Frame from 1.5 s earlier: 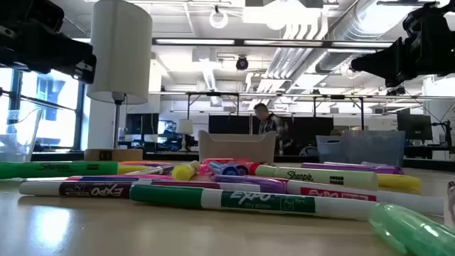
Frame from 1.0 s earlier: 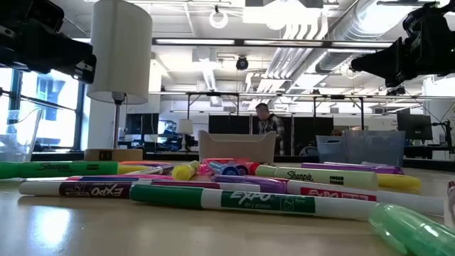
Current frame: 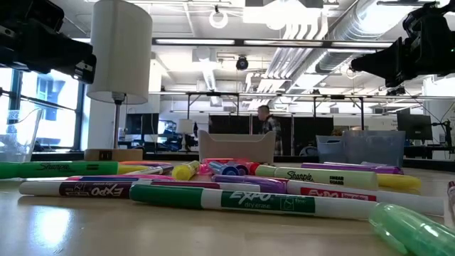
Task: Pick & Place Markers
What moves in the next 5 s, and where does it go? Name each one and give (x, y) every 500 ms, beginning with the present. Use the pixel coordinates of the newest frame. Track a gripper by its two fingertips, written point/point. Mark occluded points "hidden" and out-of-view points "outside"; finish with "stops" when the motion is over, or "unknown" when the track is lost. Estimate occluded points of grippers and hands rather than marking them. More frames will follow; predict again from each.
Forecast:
robot's left gripper: (88, 52)/(87, 52) (88, 52)/(88, 52) (88, 52)/(87, 52) (88, 52)/(87, 52) (88, 52)/(87, 52) (89, 53)/(89, 53) (94, 56)/(94, 56) (116, 45)/(116, 45) (163, 49)/(163, 49) (168, 112)/(170, 109) (154, 149)/(157, 150)

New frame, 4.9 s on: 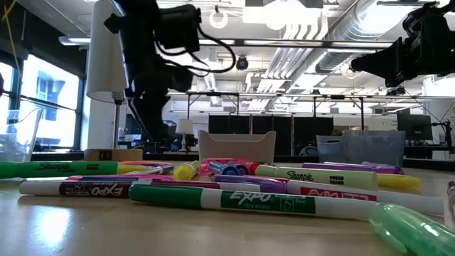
orange marker: (145, 164) (145, 164) (145, 164) (145, 164) (159, 150) (173, 136) (184, 124) hidden hidden hidden hidden
robot's left gripper: (156, 143)/(158, 143) (149, 168)/(150, 172) (148, 171)/(151, 173) (149, 172)/(153, 173) (151, 172)/(151, 172) (152, 167)/(152, 167) (208, 109)/(208, 109) (237, 115)/(238, 115) (237, 132)/(241, 131) (235, 103)/(239, 102) (237, 75)/(238, 75)

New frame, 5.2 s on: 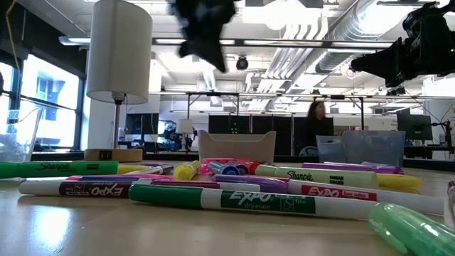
lavender highlighter: (380, 168) (380, 168) (380, 168) (380, 168) (380, 168) (380, 168) (381, 168) (390, 169) (403, 169) (375, 122) (338, 70)
robot's left gripper: (219, 73)/(219, 73) (162, 72)/(162, 72) (135, 79)/(135, 79) (136, 79)/(136, 79) (134, 75)/(134, 75) (134, 75)/(134, 75) (134, 75)/(134, 75) (134, 75)/(134, 75) (138, 78)/(138, 78) (139, 79)/(139, 79) (143, 78)/(143, 78)
robot's right gripper: (351, 64)/(351, 64) (351, 64)/(351, 64) (340, 52)/(340, 52) (327, 70)/(327, 70) (362, 110)/(362, 110) (361, 147)/(372, 148) (367, 171)/(384, 173) (384, 178)/(391, 179) (384, 173)/(391, 173) (355, 119)/(360, 122) (329, 74)/(333, 74)

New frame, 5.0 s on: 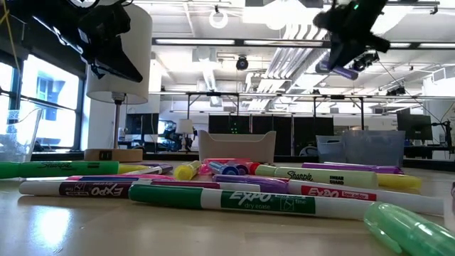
lavender highlighter: (338, 70) (347, 111) (356, 151) (357, 159) stops
white dry-erase marker: (141, 174) (141, 174) (141, 174) (141, 174) (141, 174) (141, 174) (141, 174) (141, 174) (141, 174) (137, 172) (96, 125)
robot's left gripper: (143, 78)/(143, 78) (143, 79)/(143, 79) (143, 79)/(143, 79) (142, 81)/(143, 78) (151, 69)/(153, 64) (172, 77)/(175, 73) (170, 114)/(181, 108) (156, 152)/(170, 150) (158, 174)/(172, 173) (167, 174)/(170, 174) (177, 118)/(179, 117)
robot's right gripper: (329, 74)/(333, 74) (341, 131)/(344, 131) (345, 151)/(352, 151) (355, 121)/(362, 122) (345, 78)/(346, 78) (349, 82)/(349, 82) (359, 91)/(359, 91) stops

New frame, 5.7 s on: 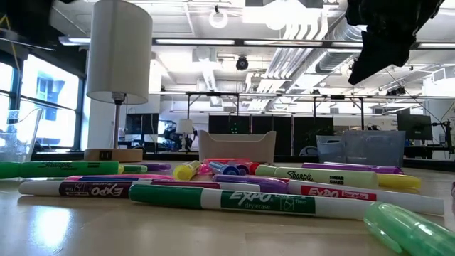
purple highlighter: (361, 168) (361, 168) (361, 168) (361, 168) (361, 168) (361, 168) (361, 168) (363, 168) (360, 154) (353, 129) (347, 104)
robot's left gripper: (32, 43)/(34, 42) outside outside (30, 42)/(35, 39) (128, 22)/(128, 22) (169, 76)/(169, 76) (161, 102)/(161, 102) (160, 101)/(160, 101) (161, 100)/(161, 100) (161, 100)/(161, 100) (180, 90)/(180, 90)
robot's right gripper: (349, 84)/(349, 84) (342, 78)/(342, 78) (342, 78)/(342, 78) (342, 78)/(342, 78) (324, 65)/(324, 65) (302, 77)/(302, 77) (330, 129)/(331, 129) (332, 159)/(341, 157) (345, 187)/(350, 186) (332, 119)/(337, 120) (329, 94)/(332, 94)

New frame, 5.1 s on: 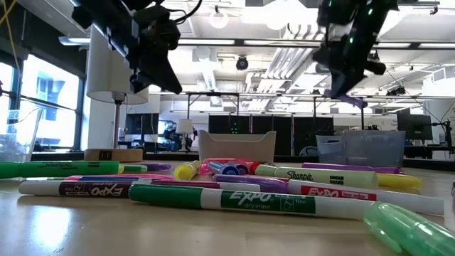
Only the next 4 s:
dark purple marker: (146, 167) (146, 167) (146, 167) (146, 167) (146, 167) (145, 167) (146, 167) (146, 144) (195, 106)
robot's left gripper: (182, 89)/(182, 89) (183, 88)/(183, 88) (183, 89)/(183, 88) (181, 101)/(185, 96) (163, 145)/(166, 144) (152, 167)/(153, 167) (148, 173)/(148, 173) (154, 147)/(155, 147) (212, 94)/(213, 94)
robot's right gripper: (334, 101)/(337, 101) (348, 139)/(351, 139) (352, 145)/(360, 144) (342, 99)/(343, 99) (342, 95)/(342, 95) (343, 96)/(343, 96) (357, 102)/(357, 102) (373, 127)/(373, 127) (364, 158)/(364, 158)

